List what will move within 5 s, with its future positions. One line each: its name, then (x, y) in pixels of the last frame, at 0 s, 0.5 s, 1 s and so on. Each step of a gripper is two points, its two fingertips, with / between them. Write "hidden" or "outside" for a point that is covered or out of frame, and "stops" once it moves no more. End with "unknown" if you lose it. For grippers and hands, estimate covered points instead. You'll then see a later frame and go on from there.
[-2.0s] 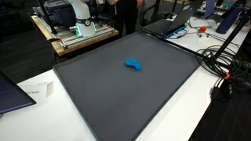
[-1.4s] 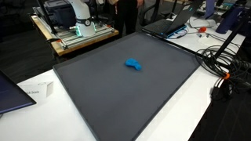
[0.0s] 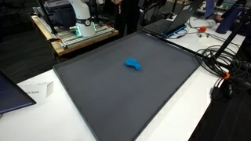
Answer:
gripper: (142, 18)/(154, 16) (141, 35)/(153, 34) (143, 45)/(155, 44) (143, 48)/(154, 47) (139, 48)/(150, 50) (141, 50)/(151, 54) (144, 50)/(153, 55) (146, 51)/(157, 57) (143, 50)/(153, 57) (139, 46)/(150, 53) (135, 44)/(146, 50)

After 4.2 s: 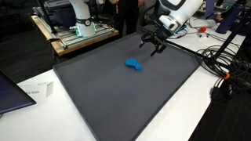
gripper: (140, 47)/(151, 55) (139, 45)/(150, 52) (133, 44)/(145, 50) (130, 46)/(142, 49) (128, 49)/(140, 49) (127, 50)/(138, 49) (124, 51)/(135, 49) (122, 52)/(133, 50) (123, 53)/(133, 49) (124, 54)/(132, 48) (124, 55)/(131, 49)

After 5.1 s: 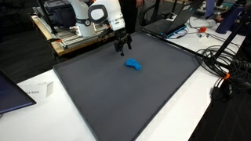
gripper: (124, 56)/(130, 49) (123, 57)/(130, 50) (124, 57)/(131, 50) (124, 54)/(131, 45) (126, 56)/(132, 44) (125, 61)/(131, 48) (126, 63)/(132, 50) (125, 64)/(132, 52) (130, 63)/(137, 52) (133, 62)/(141, 53) (132, 61)/(141, 54)

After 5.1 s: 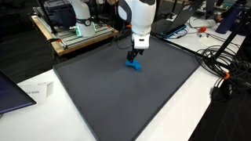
blue modelling clay: (133, 64) (133, 64) (134, 64) (134, 64) (131, 54) (127, 40) (122, 25) (122, 33) (123, 48) (136, 69) (147, 82)
gripper: (131, 62)/(140, 55) (128, 67)/(137, 60) (130, 67)/(135, 63) (133, 65)/(135, 63) (133, 60)/(134, 59) (130, 49)/(130, 48) (124, 30)/(125, 29) (121, 8)/(122, 8) outside outside outside

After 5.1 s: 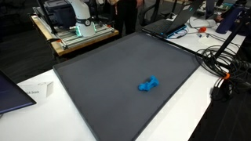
gripper: outside (132, 7)/(145, 5) (142, 28)/(153, 22) (149, 46)/(160, 39) (151, 59)/(162, 50) (148, 69)/(159, 60) (142, 75)/(152, 65) (137, 77)/(146, 65) (133, 80)/(140, 67) (133, 85)/(138, 71) (131, 90)/(133, 74)

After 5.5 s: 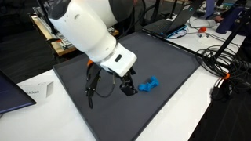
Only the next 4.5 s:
gripper: (134, 92)/(133, 75) (138, 95)/(135, 77) (135, 93)/(133, 76) (131, 84)/(131, 69) (128, 70)/(131, 57) (131, 59)/(138, 48) (135, 54)/(145, 45) (137, 52)/(149, 45) (138, 51)/(151, 45) (141, 51)/(154, 46)

